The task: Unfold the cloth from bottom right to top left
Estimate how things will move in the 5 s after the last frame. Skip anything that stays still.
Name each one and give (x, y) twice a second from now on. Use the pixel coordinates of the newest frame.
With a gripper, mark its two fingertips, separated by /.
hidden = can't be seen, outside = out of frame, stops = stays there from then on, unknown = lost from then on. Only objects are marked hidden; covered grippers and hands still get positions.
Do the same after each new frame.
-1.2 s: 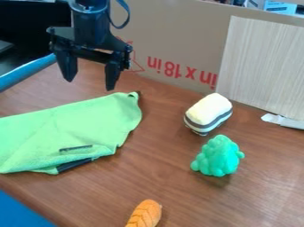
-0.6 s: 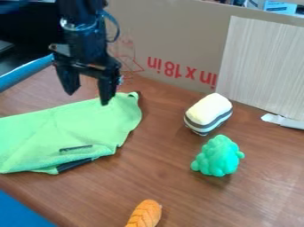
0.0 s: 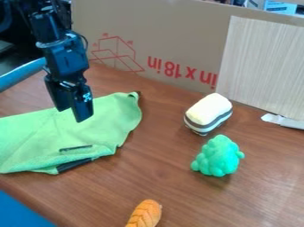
green cloth: (69, 133) (69, 133) (69, 133) (69, 133) (69, 134) (69, 134) (69, 134) (69, 133) (67, 128) (65, 124) (64, 118)
black robot gripper: (61, 111)/(80, 122) (63, 126)/(75, 139) (63, 129)/(73, 143) (63, 139)/(71, 154) (64, 151)/(70, 166) (64, 146)/(69, 158) (63, 132)/(67, 139) (62, 118)/(65, 121) (61, 100)/(65, 103) (59, 83)/(64, 86) (61, 76)/(67, 78)

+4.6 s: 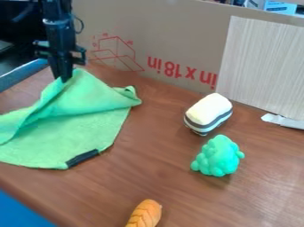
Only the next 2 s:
green cloth: (65, 123) (64, 116) (64, 105) (65, 93) (65, 92)
black robot gripper: (58, 80)/(64, 82) (62, 75)/(68, 77) (59, 54)/(64, 56) (52, 35)/(57, 37) (46, 34)/(51, 37)

